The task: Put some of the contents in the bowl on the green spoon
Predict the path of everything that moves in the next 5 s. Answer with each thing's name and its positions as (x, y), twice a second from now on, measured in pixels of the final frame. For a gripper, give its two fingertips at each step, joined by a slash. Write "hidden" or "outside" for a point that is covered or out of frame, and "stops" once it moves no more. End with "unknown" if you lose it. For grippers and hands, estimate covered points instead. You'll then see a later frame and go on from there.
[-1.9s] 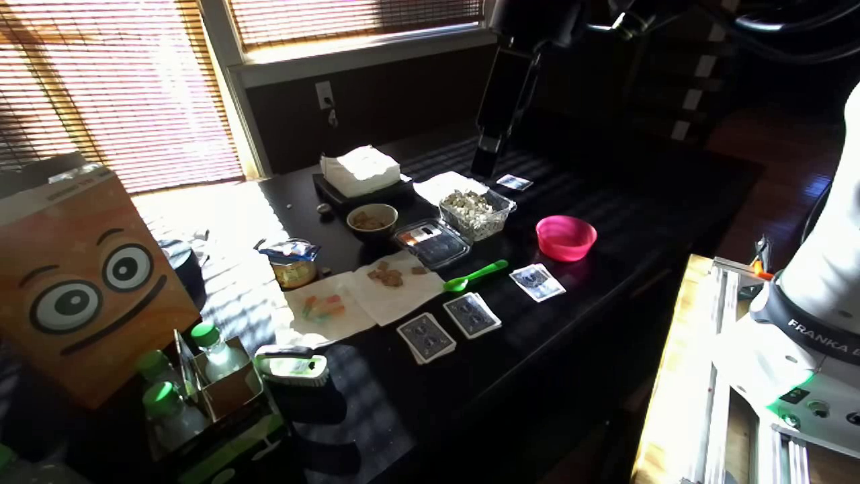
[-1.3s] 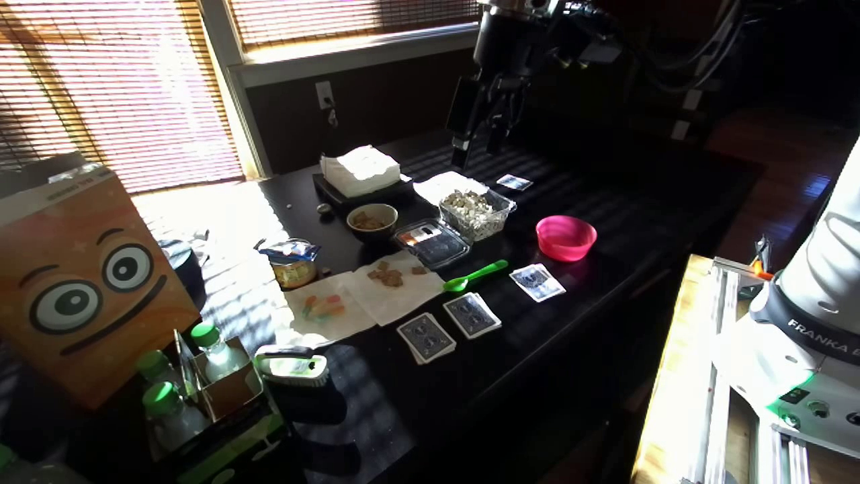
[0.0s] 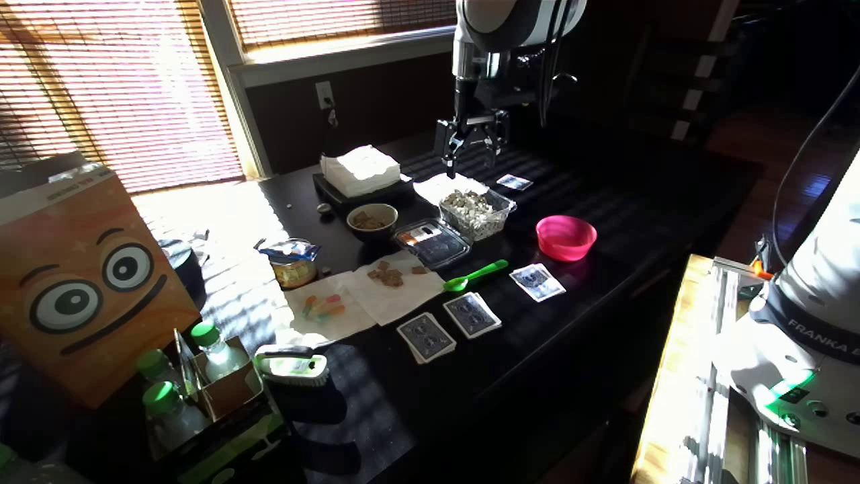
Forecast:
gripper: (488, 166)/(452, 176) (488, 177)/(449, 180) (477, 186)/(440, 186) (486, 193)/(451, 194) (489, 203)/(454, 203) (489, 210)/(455, 209) (484, 211)/(457, 209) (474, 208)/(465, 207) stops

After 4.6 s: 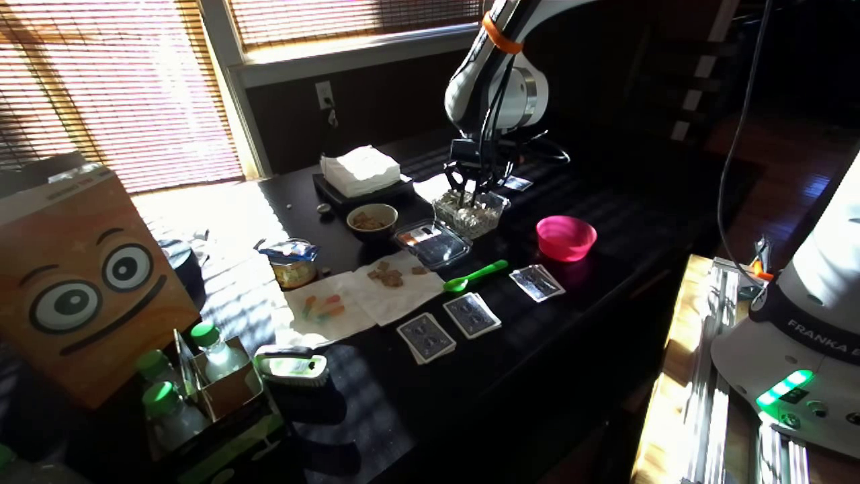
gripper: (471, 204)/(461, 203) (468, 204)/(463, 203) (466, 199)/(461, 199) (471, 194)/(460, 193) (468, 195)/(464, 195) (482, 202)/(458, 200) (490, 207)/(457, 204) (480, 212)/(466, 211) (474, 212)/(471, 212) (474, 209)/(471, 209) (472, 200)/(469, 199)

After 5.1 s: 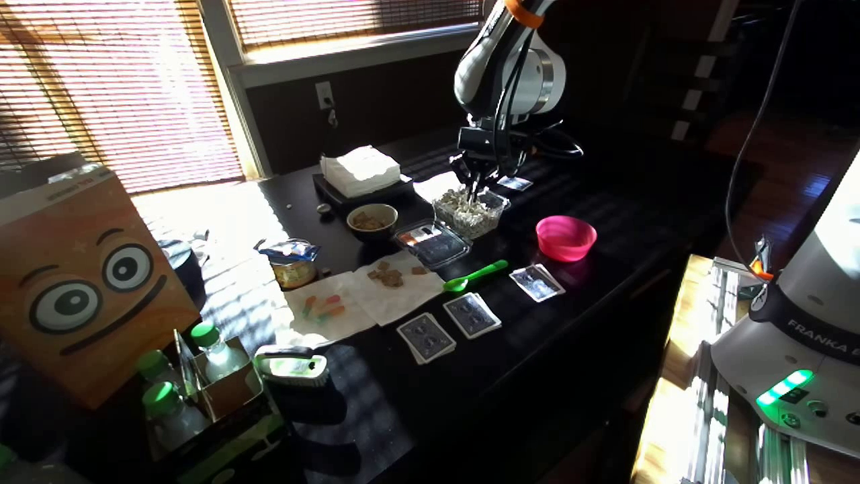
white popcorn piece: (476, 212) (476, 212) (476, 212) (476, 212) (476, 213) (476, 214) (470, 209) (464, 204) (465, 220) (469, 241) (471, 261)
gripper: (473, 199)/(470, 199) (472, 199)/(471, 199) (478, 202)/(467, 201) (490, 209)/(461, 206) (483, 213)/(468, 211) (477, 212)/(473, 212) (476, 209)/(472, 208) (467, 201)/(463, 200) (464, 219)/(460, 220) (466, 245)/(463, 246) (469, 267)/(466, 268)

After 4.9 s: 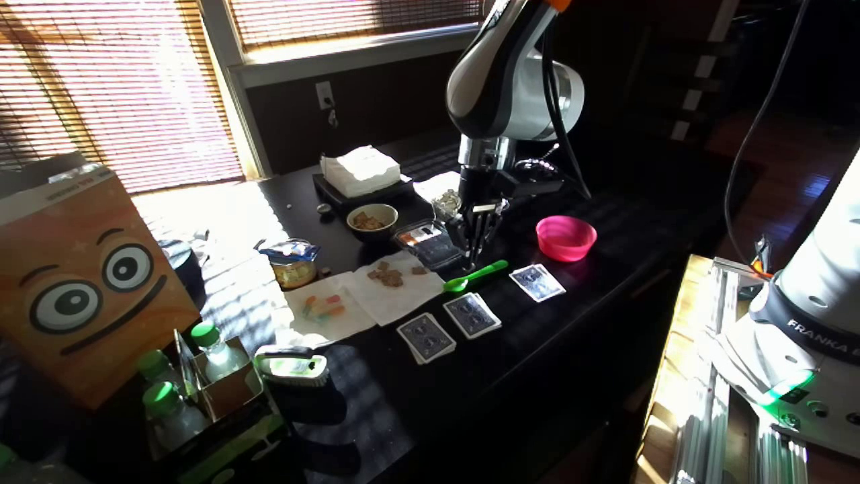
white popcorn piece: (472, 259) (466, 270) (463, 275) (460, 279) stops
gripper: (469, 265)/(466, 266) (464, 273)/(461, 275) (458, 279)/(455, 280) (458, 281)/(454, 282) (457, 281)/(454, 282) (458, 282)/(454, 283) (458, 282)/(454, 283) (458, 282)/(454, 283) (457, 283)/(454, 284) (463, 280)/(447, 285) (470, 272)/(437, 282)

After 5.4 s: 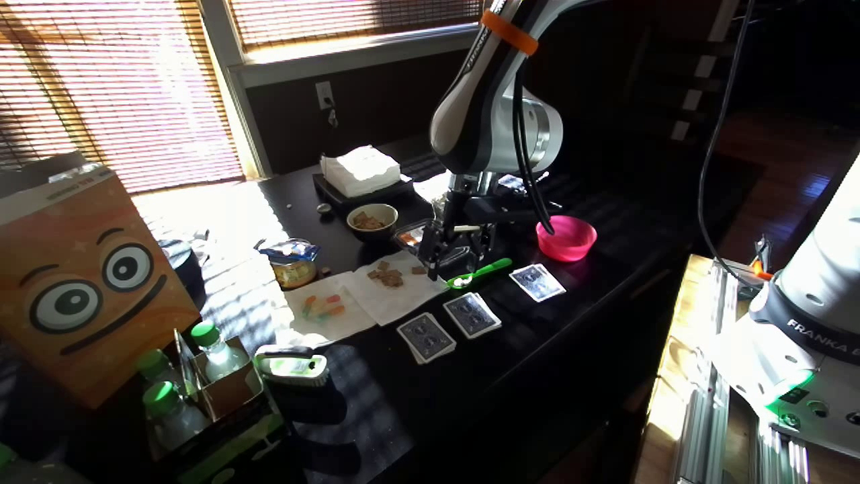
gripper: (470, 271)/(434, 278) (486, 250)/(445, 251) (504, 255)/(461, 255) (509, 259)/(464, 259) (504, 263)/(460, 258) (504, 271)/(460, 265) (499, 277)/(458, 269) (489, 278)/(461, 272) (491, 278)/(459, 271) (488, 278)/(464, 273) (485, 278)/(467, 274)

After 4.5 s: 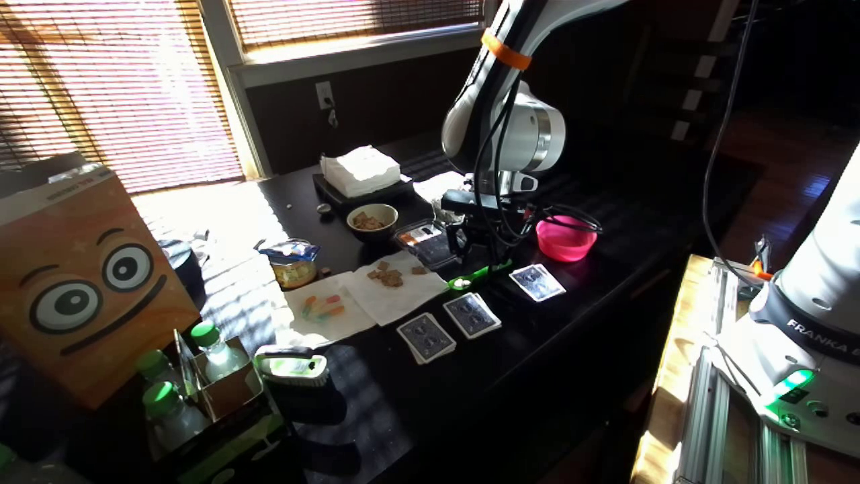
green plastic spoon: (478, 274) (478, 274) (476, 273) (475, 273) (475, 272) (475, 261) (477, 230) (479, 199) (480, 175) (477, 172) (475, 168)
white popcorn piece: (461, 282) (461, 282) (462, 284) (466, 287) (470, 286) (468, 276) (471, 244) (475, 213) (476, 189) (473, 186) (469, 183)
gripper: (487, 278)/(464, 273) (484, 278)/(467, 274) (483, 277)/(469, 274) (480, 276)/(471, 274) (479, 276)/(472, 274) (478, 268)/(470, 267) (489, 245)/(482, 243) (494, 208)/(486, 207) (480, 174)/(473, 172) (468, 168)/(462, 166) (467, 165)/(461, 163)

